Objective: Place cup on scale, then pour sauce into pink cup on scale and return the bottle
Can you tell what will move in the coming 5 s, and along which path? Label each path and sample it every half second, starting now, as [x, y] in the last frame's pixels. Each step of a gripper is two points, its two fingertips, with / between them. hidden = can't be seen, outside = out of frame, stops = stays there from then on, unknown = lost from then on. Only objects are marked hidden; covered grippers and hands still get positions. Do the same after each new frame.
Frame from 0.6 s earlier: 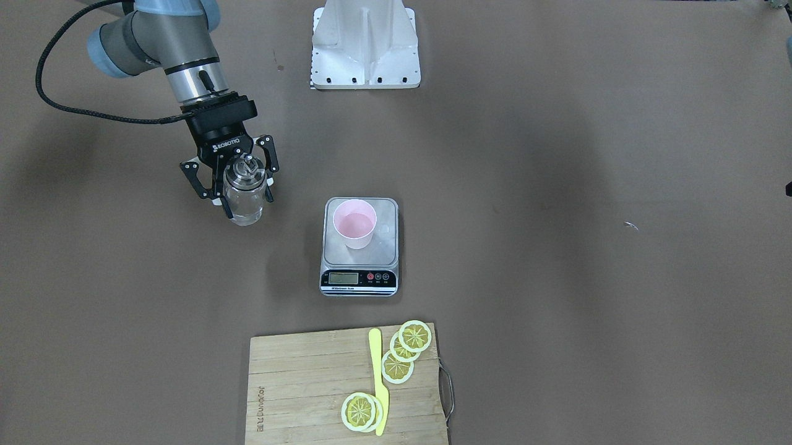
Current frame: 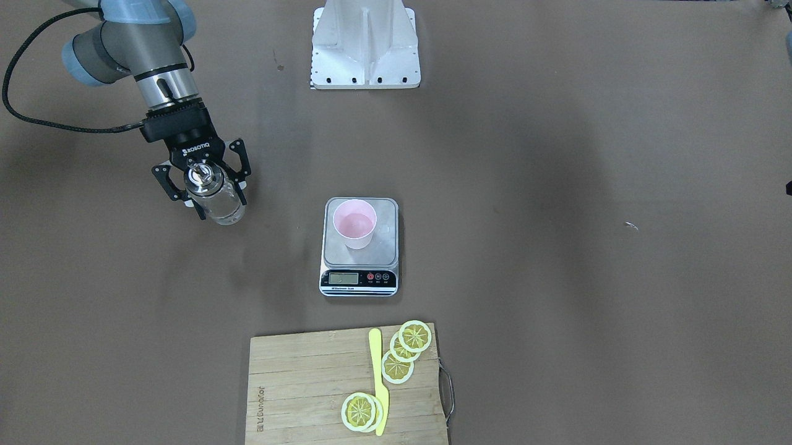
glass sauce bottle with metal cap: [215, 195] [208, 203] [200, 211] [192, 218] stops
robot's right gripper: [243, 206]/[207, 219] [223, 218]/[189, 230] [216, 225]/[183, 237] [218, 228]/[186, 241] [217, 229]/[184, 241] [217, 227]/[183, 241] [221, 218]/[175, 237] [207, 213]/[160, 231] [207, 208]/[161, 226] [211, 205]/[165, 222] [193, 197]/[147, 214]

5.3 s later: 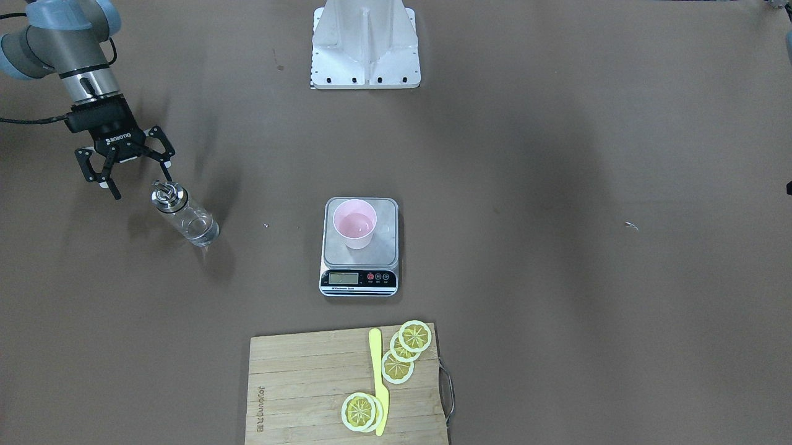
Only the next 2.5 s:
robot's left gripper: outside/[791, 193] outside/[791, 192] outside/[790, 191] outside outside outside
robot's right gripper: [169, 184]/[122, 199] [129, 190]/[76, 202] [93, 219]/[36, 227] [36, 246]/outside outside outside

